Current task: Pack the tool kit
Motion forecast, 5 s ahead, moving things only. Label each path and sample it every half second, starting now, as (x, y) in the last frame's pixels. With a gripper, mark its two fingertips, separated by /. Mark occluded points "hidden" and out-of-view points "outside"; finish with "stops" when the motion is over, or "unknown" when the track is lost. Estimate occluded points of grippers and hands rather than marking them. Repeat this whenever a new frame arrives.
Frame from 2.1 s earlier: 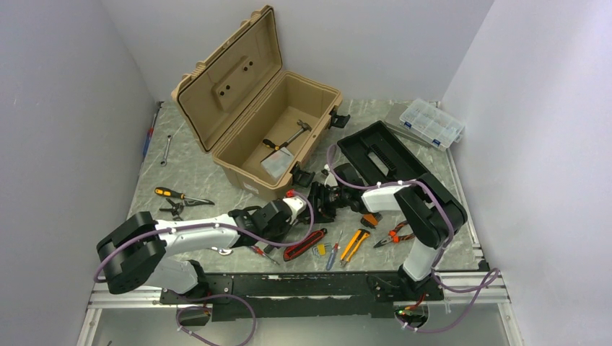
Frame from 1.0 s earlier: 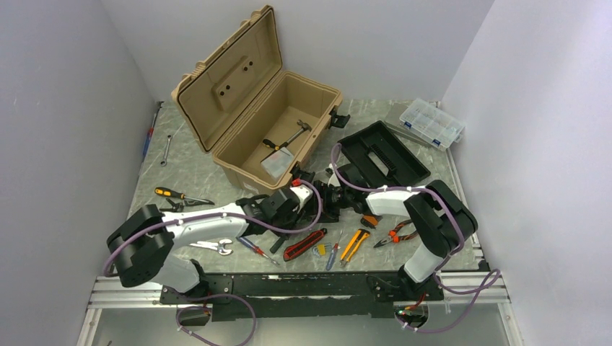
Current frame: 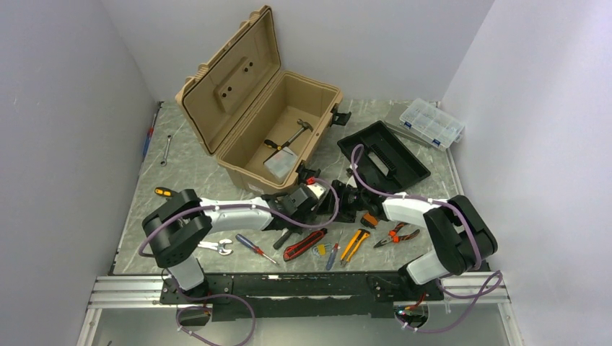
black-handled hammer: (295, 227) (289, 230) (293, 227) (296, 224) (289, 178) (279, 149) (273, 144) (278, 142) stops
robot's left gripper: (298, 224)/(298, 224) (292, 226)/(292, 226) (296, 223)/(296, 224) (279, 204)/(295, 215) (242, 184)/(265, 194) (229, 203)/(255, 211) (249, 218)/(269, 236) (263, 222)/(267, 250) (256, 229)/(253, 253) (253, 239)/(251, 250) (265, 239)/(265, 240)
robot's right gripper: (317, 211)/(330, 218) (302, 212)/(314, 218) (302, 220)/(304, 221) (308, 216)/(310, 217) (302, 174)/(305, 174) (294, 124)/(297, 125) (284, 121)/(301, 124) (324, 125)/(340, 129) (323, 140)/(337, 144) (327, 138)/(340, 141) (330, 142)/(342, 146)

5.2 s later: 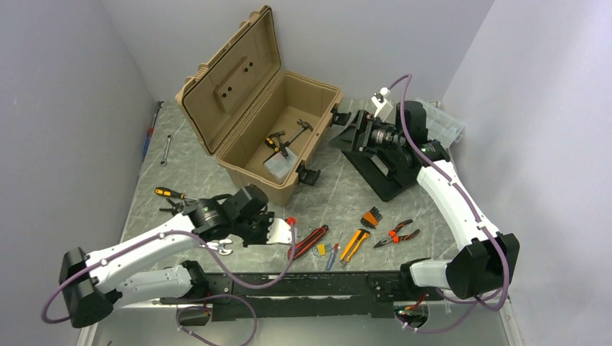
black tool tray: (383, 160) (383, 160) (383, 160) (383, 160) (383, 160) (383, 160) (383, 160) (383, 159) (388, 148) (384, 125) (325, 103)
robot's left gripper: (271, 236)/(270, 237) (276, 160)/(277, 160) (276, 144)/(277, 144) (267, 151)/(275, 154) (264, 137)/(288, 147) (252, 160)/(278, 177) (248, 172)/(273, 188) (247, 171)/(273, 187) (243, 170)/(269, 187) (236, 174)/(263, 189) (225, 174)/(253, 188)
robot's right gripper: (330, 142)/(342, 147) (334, 142)/(347, 147) (346, 153)/(362, 159) (363, 162)/(382, 171) (367, 167)/(391, 173) (374, 152)/(398, 152) (369, 158)/(388, 155) (374, 162)/(380, 161) (382, 147)/(390, 147) (388, 122)/(395, 126) (323, 97)/(328, 103)

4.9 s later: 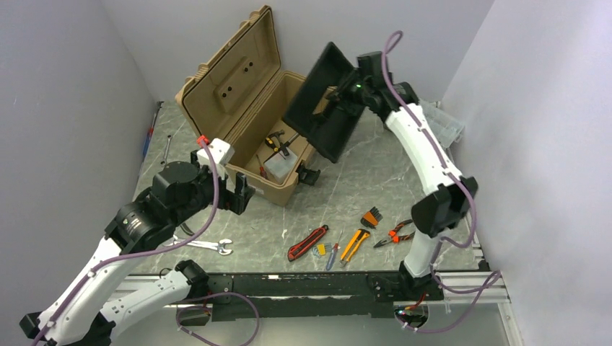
black tool tray: (328, 102) (300, 109) (288, 115) (284, 119) (281, 123) (278, 128) (277, 131) stops
robot's left gripper: (226, 174)/(254, 189) (215, 177)/(245, 191) (212, 179)/(242, 193) (209, 179)/(239, 192) (207, 180)/(237, 193) (207, 181)/(238, 194) (207, 181)/(238, 194) (208, 181)/(238, 194) (211, 183)/(241, 196) (253, 200)/(275, 219) (270, 214)/(290, 234)
robot's right gripper: (329, 98)/(334, 104) (297, 103)/(302, 109) (287, 111)/(292, 117) (280, 118)/(284, 123) (279, 116)/(282, 121) (281, 118)/(284, 122) (279, 124)/(282, 128) (287, 121)/(295, 130) (306, 114)/(322, 125) (361, 189)/(377, 198) (364, 234)/(380, 243)

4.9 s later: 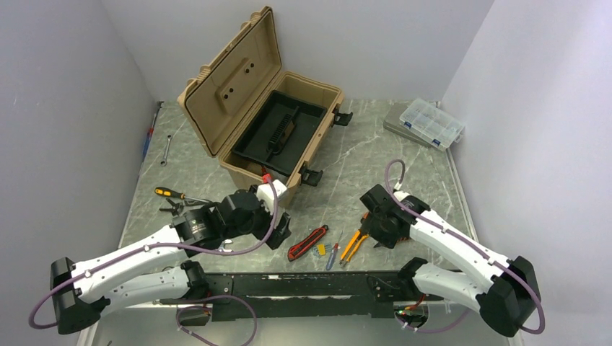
yellow utility knife: (355, 247) (355, 247) (356, 247) (356, 213) (356, 174) (354, 137) (320, 116) (302, 126) (297, 135) stops
small blue and red screwdriver: (334, 252) (334, 252) (334, 252) (334, 252) (334, 252) (335, 252) (354, 254) stops
hex key set in yellow holder: (319, 250) (319, 250) (319, 250) (320, 251) (320, 252) (321, 253) (329, 257) stops
robot's left gripper: (270, 212)/(290, 232) (274, 223)/(294, 245) (277, 231)/(297, 251) (289, 236)/(307, 258) (296, 244)/(309, 263) (303, 246)/(304, 247) (291, 240)/(293, 243) (281, 236)/(295, 257) (294, 238)/(303, 259) (298, 244)/(303, 258) (303, 244)/(306, 254)
robot's right gripper: (366, 233)/(381, 242) (352, 235)/(368, 243) (359, 239)/(362, 241) (357, 194)/(363, 197) (372, 144)/(379, 148) (359, 124)/(366, 128) (325, 104)/(332, 108) (297, 117)/(310, 124) (333, 98)/(346, 109) (364, 100)/(376, 112) (367, 102)/(379, 115)

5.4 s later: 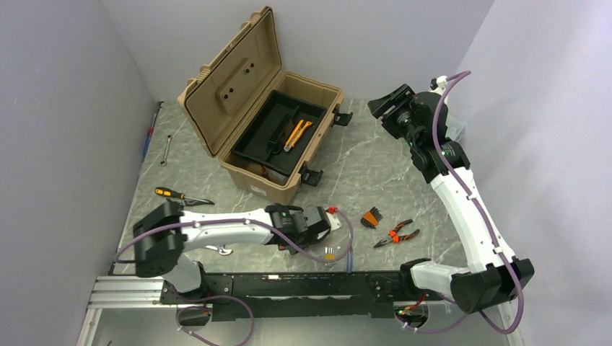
red and black utility knife: (302, 240) hidden (261, 131) (261, 129) (261, 136) hidden hidden hidden (261, 138) stops
small blue and red screwdriver: (350, 254) (350, 254) (350, 254) (350, 254) (350, 254) (350, 254) (344, 233) (334, 197) (324, 162) (299, 138) (296, 143)
robot's left gripper: (293, 235)/(297, 244) (279, 180)/(287, 187) (259, 129)/(269, 134) (256, 129)/(265, 134) (255, 121)/(275, 131) (264, 148)/(286, 163) (271, 183)/(290, 198) (254, 186)/(276, 201) (222, 184)/(250, 196) (216, 190)/(244, 201) (225, 193)/(250, 206)
robot's right gripper: (372, 102)/(384, 115) (377, 102)/(388, 114) (375, 106)/(387, 118) (378, 119)/(391, 130) (362, 189)/(379, 198) (345, 236)/(363, 239) (344, 252)/(355, 253) (349, 240)/(350, 240) (326, 162)/(327, 163) (297, 129)/(298, 130) (295, 129)/(305, 133)

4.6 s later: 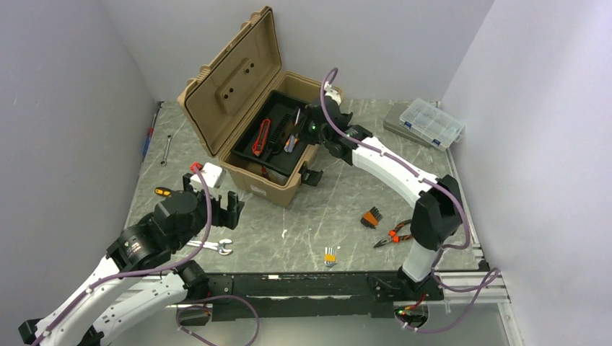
small blue and red screwdriver: (294, 133) (296, 146) stops
robot's left gripper: (216, 190)/(244, 202) (231, 194)/(255, 207) (271, 213)/(289, 231) (300, 241)/(322, 257) (317, 248)/(336, 257) (318, 258)/(336, 265) (324, 259)/(340, 263) (328, 259)/(336, 261) (328, 258)/(333, 260) (341, 255)/(341, 255) (335, 255)/(344, 259)
robot's right gripper: (294, 131)/(297, 131) (299, 130)/(309, 133) (339, 185)/(348, 186) (345, 225)/(354, 226) (346, 244)/(348, 244) (346, 258)/(346, 258) (343, 262)/(344, 262) stops

